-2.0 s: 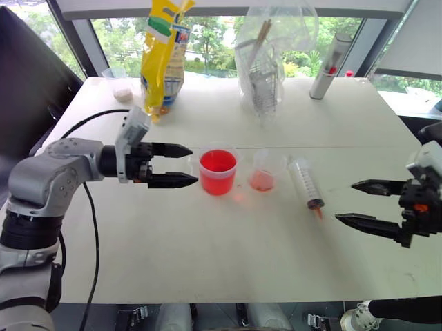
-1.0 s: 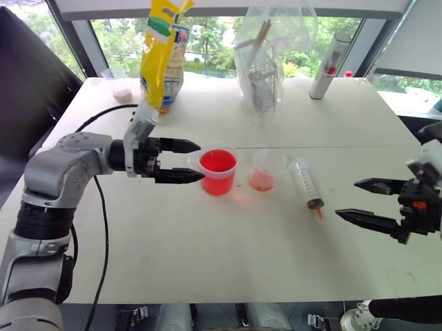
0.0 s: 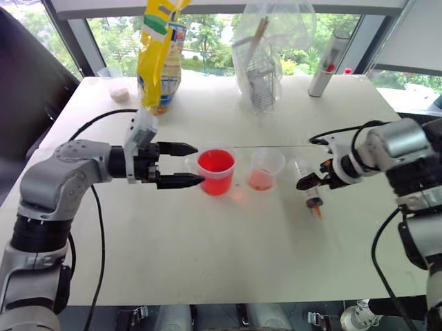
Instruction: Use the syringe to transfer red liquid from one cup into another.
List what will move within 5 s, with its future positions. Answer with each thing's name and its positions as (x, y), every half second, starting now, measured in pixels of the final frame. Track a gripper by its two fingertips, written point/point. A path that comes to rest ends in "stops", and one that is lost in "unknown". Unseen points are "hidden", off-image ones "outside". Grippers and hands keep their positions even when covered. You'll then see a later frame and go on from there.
clear syringe with orange tip: (306, 183) (304, 183) (309, 182) (349, 126) (301, 116) (246, 130) (212, 139) (211, 140) (211, 138) (212, 135) (212, 134)
left gripper: (198, 150)/(206, 179) (195, 150)/(204, 179) (195, 150)/(204, 178) (191, 124)/(199, 151) (195, 107)/(203, 135) (201, 96)/(207, 125) (208, 93)/(214, 117) (216, 106)/(217, 110) (216, 102)/(218, 107) (217, 97)/(218, 102) (216, 96)/(218, 100)
right gripper: (296, 188)/(305, 179) (290, 183)/(301, 176) (295, 182)/(304, 176) (331, 126)/(344, 123) (284, 117)/(299, 111) (230, 130)/(248, 121) (197, 139)/(216, 128) stops

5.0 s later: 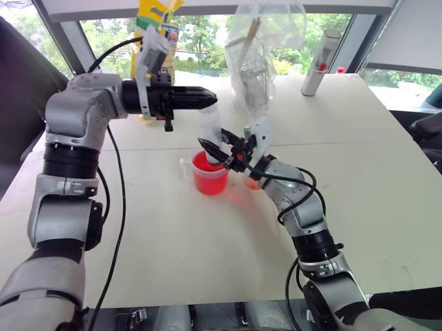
clear syringe with orange tip: (212, 134) (211, 134) (206, 133) (202, 127) (214, 111) (242, 99) (273, 115) (271, 117) (271, 117) (271, 119) (270, 123)
left gripper: (216, 96)/(218, 100) (216, 94)/(218, 99) (213, 85)/(218, 97) (205, 73)/(214, 97) (182, 68)/(195, 93) (192, 67)/(204, 90) (235, 52)/(244, 78) (273, 48)/(284, 72) (283, 72)/(290, 82) (286, 78)/(288, 82) (285, 86)/(287, 90)
right gripper: (198, 138)/(216, 127) (198, 139)/(216, 128) (194, 140)/(212, 128) (189, 134)/(208, 122) (198, 119)/(219, 108) (224, 108)/(247, 99) (256, 120)/(278, 113) (255, 123)/(277, 116) (255, 123)/(277, 116) (255, 125)/(277, 117) (254, 128)/(276, 120)

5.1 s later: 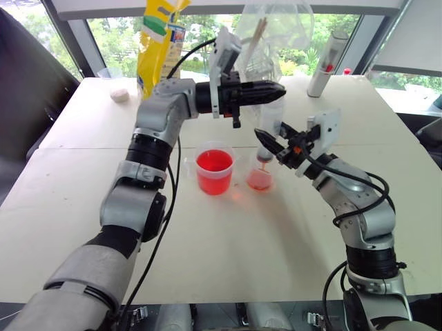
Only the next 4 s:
clear syringe with orange tip: (269, 124) (269, 126) (270, 124) (275, 118) (288, 103) (309, 129) (309, 179) (303, 179) (301, 179)
left gripper: (285, 88)/(287, 92) (283, 91)/(285, 95) (276, 85)/(280, 92) (244, 75)/(258, 95) (216, 100)/(228, 121) (217, 116)/(229, 138) (215, 121)/(228, 143) (207, 126)/(219, 149) (200, 130)/(209, 155)
right gripper: (254, 129)/(276, 121) (253, 130)/(275, 121) (253, 127)/(275, 118) (257, 119)/(281, 111) (271, 103)/(294, 97) (293, 125)/(308, 119) (293, 174)/(304, 167) (297, 168)/(313, 159) (309, 157)/(336, 143)

